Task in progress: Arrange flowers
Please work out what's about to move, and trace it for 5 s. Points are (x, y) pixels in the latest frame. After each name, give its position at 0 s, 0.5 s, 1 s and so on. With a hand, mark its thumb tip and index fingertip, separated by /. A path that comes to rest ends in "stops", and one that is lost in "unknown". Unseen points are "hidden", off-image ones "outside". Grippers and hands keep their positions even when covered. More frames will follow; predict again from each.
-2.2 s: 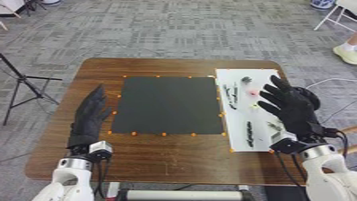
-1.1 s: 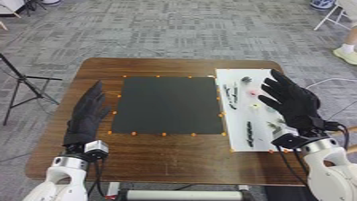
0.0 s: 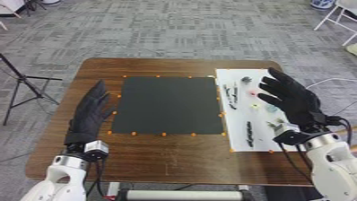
narrow leafy stem: (250, 134) (250, 134) (250, 134) (250, 134) (250, 134) (250, 134) (250, 135) (253, 129) (229, 112) (189, 96) hidden
left robot hand: (89, 98)/(102, 80) (90, 100)/(103, 81) (91, 100)/(104, 82) (91, 102)/(104, 83) (91, 102)/(104, 84) (91, 102)/(104, 84) (91, 102)/(104, 84) (90, 101)/(102, 83) (98, 92)/(113, 74) (106, 69)/(124, 51) (111, 50)/(130, 30)
right robot hand: (283, 85)/(269, 69) (277, 103)/(267, 87) (276, 130)/(256, 122) (271, 139)/(247, 132) (267, 141)/(244, 134) (260, 144)/(244, 137) (253, 146)/(244, 138) (258, 141)/(247, 131) (234, 123)/(224, 113) (196, 107)/(185, 97) (161, 113)/(151, 106)

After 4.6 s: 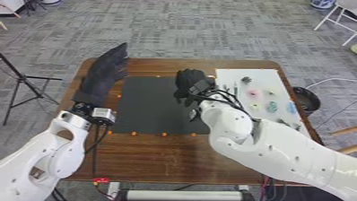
left robot hand: (107, 61)/(126, 43) (112, 47)/(131, 27) (119, 41)/(138, 18) (127, 38)/(146, 14) (128, 38)/(147, 13) (127, 37)/(146, 12) (127, 37)/(146, 11) (128, 36)/(147, 10) stops
right robot hand: (186, 106)/(175, 95) (155, 114)/(146, 108) (144, 119)/(137, 114) (141, 118)/(133, 112) (137, 120)/(129, 114) (132, 123)/(124, 117) (128, 125)/(120, 119) (129, 125)/(120, 119) (129, 125)/(121, 119) (130, 127)/(122, 120) (130, 131)/(122, 125)

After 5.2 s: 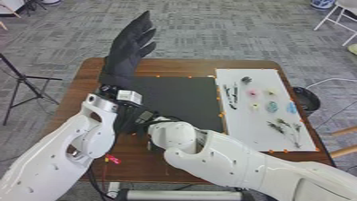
left robot hand: (130, 37)/(148, 11) (128, 39)/(147, 13) (128, 41)/(147, 15) (131, 40)/(149, 14) (129, 41)/(147, 15) (128, 41)/(147, 16) (132, 42)/(151, 16) (136, 42)/(155, 17) (128, 44)/(147, 19) (126, 45)/(143, 21) (126, 46)/(144, 22)
right robot hand: (130, 133)/(122, 127) (134, 132)/(124, 126) (139, 131)/(129, 124) (140, 122)/(131, 116) (144, 119)/(134, 113) (155, 122)/(146, 115) (153, 117)/(145, 110) (148, 117)/(139, 112) (155, 119)/(148, 115) (165, 125)/(160, 118) (164, 123)/(157, 116)

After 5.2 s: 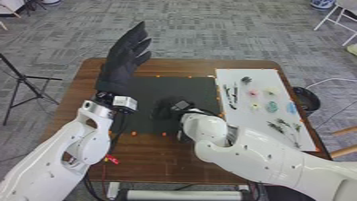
narrow leafy stem: (153, 110) (139, 118) stops
right robot hand: (160, 119)/(152, 114) (147, 128)/(136, 122) (148, 125)/(137, 119) (148, 122)/(139, 116) (149, 120)/(139, 114) (148, 120)/(138, 114) (147, 119)/(137, 113) (145, 118)/(137, 109) (143, 117)/(136, 103) (142, 121)/(136, 108) (142, 126)/(135, 116)

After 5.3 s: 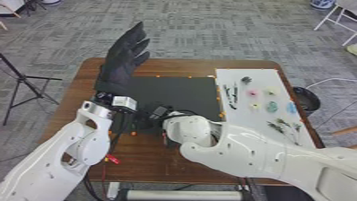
branched green sprig: (286, 132) (286, 132) (286, 132) (286, 132) (286, 132) (286, 132) (286, 132) (286, 132) (284, 131) (273, 117) (231, 110)
left robot hand: (124, 46)/(142, 22) (124, 46)/(142, 22) (124, 46)/(142, 22) (116, 52)/(134, 28) (109, 71)/(125, 50) (102, 80)/(116, 59) (100, 82)/(113, 61) (99, 83)/(112, 62) (98, 82)/(111, 62) (95, 80)/(108, 60) (88, 88)/(101, 69)
right robot hand: (142, 128)/(134, 121) (144, 127)/(137, 119) (145, 124)/(137, 112) (175, 92)/(164, 78) (281, 104)/(258, 88) (329, 119)/(302, 105) (318, 140)/(293, 128) (312, 145)/(287, 134) (300, 146)/(288, 137) (286, 132)/(277, 121) (243, 124)/(234, 114)

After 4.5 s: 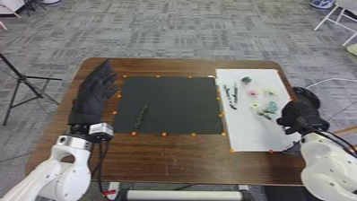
branched green sprig: (273, 117) (231, 110) (189, 102) (173, 111) (167, 113) (163, 114) stops
left robot hand: (95, 80)/(108, 60) (88, 88)/(101, 69) (81, 97)/(94, 78) (78, 102)/(90, 83) (83, 99)/(95, 80) (85, 98)/(97, 79) (83, 99)/(95, 79) (78, 102)/(89, 84) (63, 120)/(73, 103) (61, 121)/(71, 103) (62, 116)/(73, 97)
right robot hand: (286, 132)/(277, 121) (243, 124)/(234, 114) (200, 116)/(191, 106) (182, 124)/(175, 114) (174, 126)/(167, 117) (171, 127)/(162, 118) (170, 128)/(156, 119) (182, 100)/(162, 83) (244, 87)/(223, 76) (250, 91)/(233, 83) (240, 99)/(227, 92)

